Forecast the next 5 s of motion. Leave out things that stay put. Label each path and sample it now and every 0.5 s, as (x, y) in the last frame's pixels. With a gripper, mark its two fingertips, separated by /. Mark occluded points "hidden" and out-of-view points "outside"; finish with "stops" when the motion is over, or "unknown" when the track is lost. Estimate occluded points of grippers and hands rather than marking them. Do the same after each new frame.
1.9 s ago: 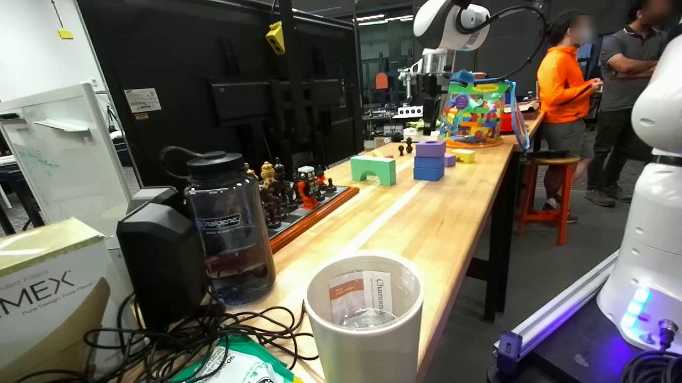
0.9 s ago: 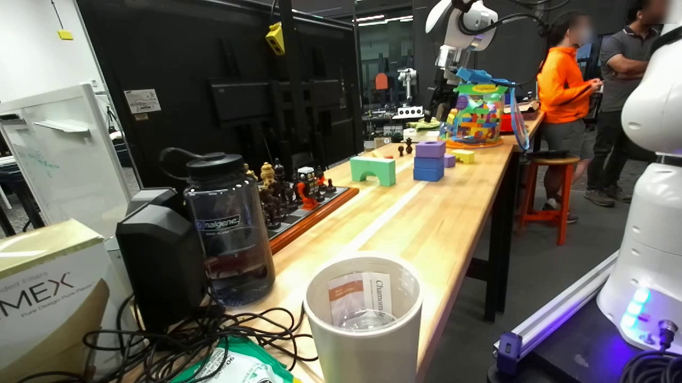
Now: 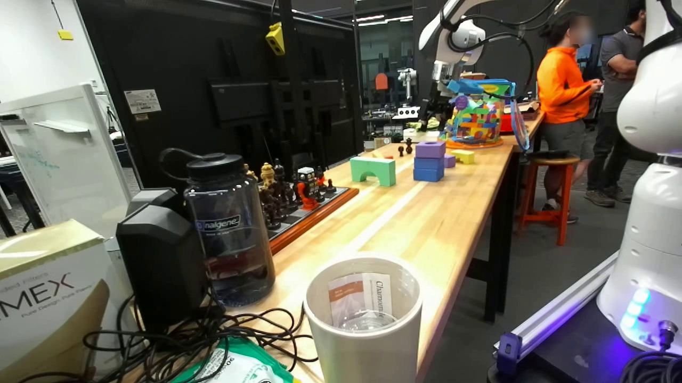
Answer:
purple rectangular block: (443, 160) (443, 160) (443, 160) (443, 160) (443, 160) (443, 160) (443, 160) (442, 160) (441, 154) (439, 141) (438, 131)
gripper: (440, 131)/(424, 132) (440, 132)/(423, 133) (441, 136)/(425, 137) (445, 145)/(429, 145) (448, 151)/(432, 151) (453, 154)/(437, 156) (453, 158)/(440, 160) (450, 161)/(443, 162) (449, 156)/(442, 157) (446, 139)/(439, 141) (445, 130)/(439, 132)

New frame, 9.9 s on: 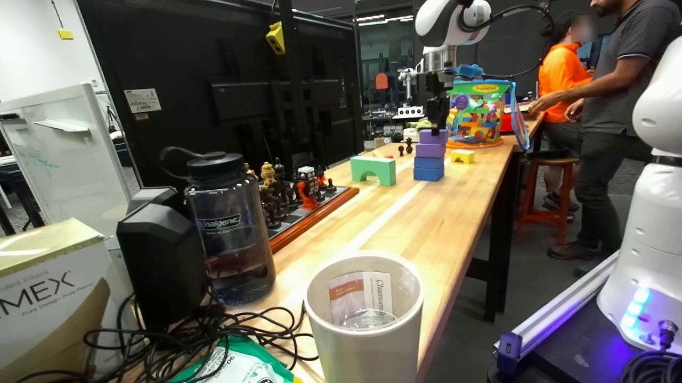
gripper: (442, 133)/(436, 136) (440, 125)/(431, 129) (443, 111)/(430, 112) (448, 115)/(430, 115) (452, 127)/(434, 126) (467, 137)/(450, 136) (483, 146)/(469, 147) (478, 142)/(466, 146) (469, 148)/(458, 152) (471, 150)/(460, 154) (470, 154)/(463, 157)

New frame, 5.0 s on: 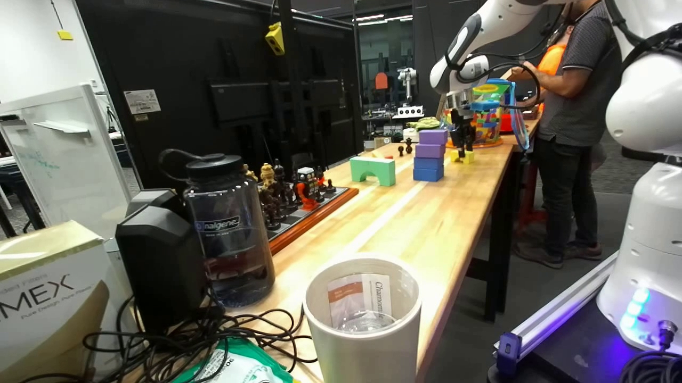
yellow arch block: (461, 155) (463, 155) (461, 146) (458, 135) (452, 119) (445, 110) (442, 105) (440, 107) (440, 111) (441, 115) (439, 117)
gripper: (470, 154)/(463, 157) (470, 154)/(466, 156) (468, 145)/(463, 147) (463, 134)/(457, 136) (458, 119)/(451, 122) (452, 110)/(446, 113) (450, 105)/(445, 108) (448, 106)/(443, 109) (447, 110)/(443, 114) (448, 115)/(444, 118) (446, 117)/(442, 121)

